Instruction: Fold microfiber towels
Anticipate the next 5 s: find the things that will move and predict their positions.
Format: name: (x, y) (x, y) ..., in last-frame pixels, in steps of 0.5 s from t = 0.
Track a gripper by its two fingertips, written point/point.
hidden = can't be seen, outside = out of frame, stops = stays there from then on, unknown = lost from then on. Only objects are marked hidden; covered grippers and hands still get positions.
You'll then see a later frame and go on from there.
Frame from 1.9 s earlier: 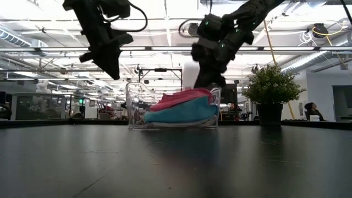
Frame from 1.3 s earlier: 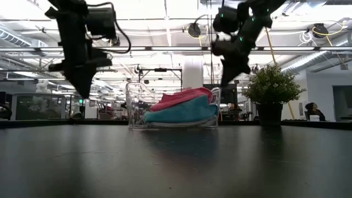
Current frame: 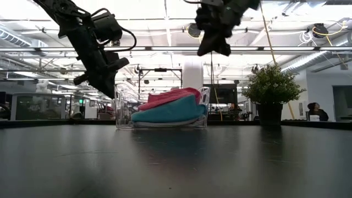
pink microfiber towel: (171, 98) (169, 100) (168, 101) (167, 102) (166, 103) (166, 104) (166, 103) (165, 101) (163, 96) (165, 100) (167, 103)
blue microfiber towel: (171, 112) (171, 112) (170, 113) (170, 113) (169, 113) (169, 113) (168, 113) (168, 111) (165, 104) (167, 109) (169, 114)
gray microfiber towel: (167, 124) (167, 124) (167, 124) (166, 124) (166, 125) (165, 125) (165, 125) (165, 123) (164, 115) (165, 120) (166, 125)
robot's left gripper: (114, 98)/(116, 98) (107, 102)/(108, 102) stops
robot's right gripper: (198, 54)/(198, 54) (184, 88)/(184, 88) (190, 117)/(190, 117) (176, 76)/(176, 76) (158, 102)/(158, 102) (152, 117)/(152, 117) (146, 82)/(146, 82) (148, 110)/(148, 110) (147, 116)/(147, 116) (160, 81)/(160, 81) (183, 99)/(183, 99)

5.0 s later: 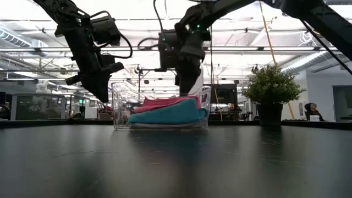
robot's left gripper: (106, 102)/(107, 102) (106, 102)/(107, 102) (104, 103)/(106, 102) (106, 77)/(107, 76) (91, 61)/(91, 60) (102, 89)/(103, 87) (114, 93)/(115, 91) (118, 75)/(118, 73) (100, 44)/(100, 44) (88, 48)/(88, 48) (83, 63)/(83, 63)
robot's right gripper: (183, 99)/(183, 99) (204, 125)/(204, 125) (182, 90)/(182, 90) (182, 48)/(182, 48) (228, 33)/(228, 33) (238, 33)/(238, 33) (238, 34)/(238, 34) (241, 30)/(241, 30) (249, 44)/(249, 44) (255, 43)/(255, 43) (257, 48)/(257, 48)

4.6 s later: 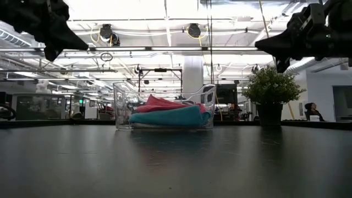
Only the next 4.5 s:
robot's left gripper: (89, 48)/(89, 48) (82, 67)/(82, 67) (82, 70)/(82, 70) stops
robot's right gripper: (256, 42)/(256, 42) (256, 49)/(256, 49) (256, 54)/(256, 54) (258, 48)/(258, 48) (270, 28)/(270, 28) stops

